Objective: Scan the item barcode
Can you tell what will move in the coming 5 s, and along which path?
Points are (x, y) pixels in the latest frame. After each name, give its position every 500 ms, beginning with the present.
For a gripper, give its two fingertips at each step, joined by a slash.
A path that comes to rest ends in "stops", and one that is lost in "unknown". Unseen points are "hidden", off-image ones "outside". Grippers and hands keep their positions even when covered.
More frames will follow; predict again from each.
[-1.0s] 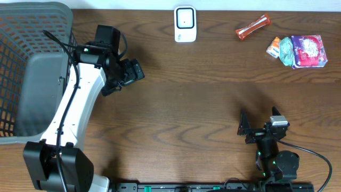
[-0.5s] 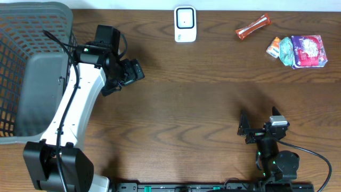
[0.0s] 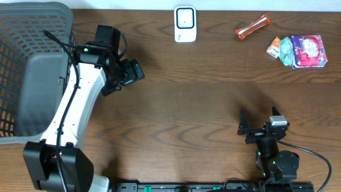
left gripper: (101, 75)/(112, 59) (98, 75)/(110, 60) (94, 74)/(108, 60) (91, 86)/(112, 76) (89, 98)/(116, 91) (87, 107)/(120, 103) (90, 104)/(121, 103) (94, 105)/(124, 106) (96, 107)/(126, 109) stops

